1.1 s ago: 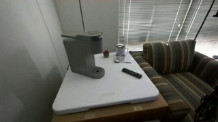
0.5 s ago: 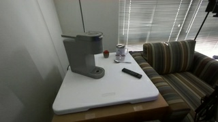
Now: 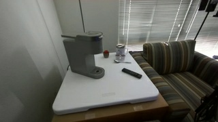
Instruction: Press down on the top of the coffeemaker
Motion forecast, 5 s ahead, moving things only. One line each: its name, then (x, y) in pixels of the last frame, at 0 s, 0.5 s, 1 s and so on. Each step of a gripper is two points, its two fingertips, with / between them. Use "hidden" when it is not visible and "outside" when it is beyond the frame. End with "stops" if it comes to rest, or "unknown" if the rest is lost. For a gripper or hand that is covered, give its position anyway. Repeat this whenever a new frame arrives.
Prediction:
gripper: (201, 11)/(209, 12) outside outside outside outside outside (102, 6)/(98, 6) (97, 18)/(97, 18) (95, 24)/(95, 24) stops

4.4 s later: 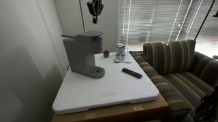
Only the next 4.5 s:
gripper: (95, 24)/(95, 24) (95, 24)/(95, 24) (95, 31)/(95, 31) (95, 35)/(95, 35) (93, 31)/(93, 31) (91, 26)/(91, 26) (92, 27)/(92, 27) (92, 26)/(91, 27) (94, 26)/(89, 27) (97, 31)/(92, 31)

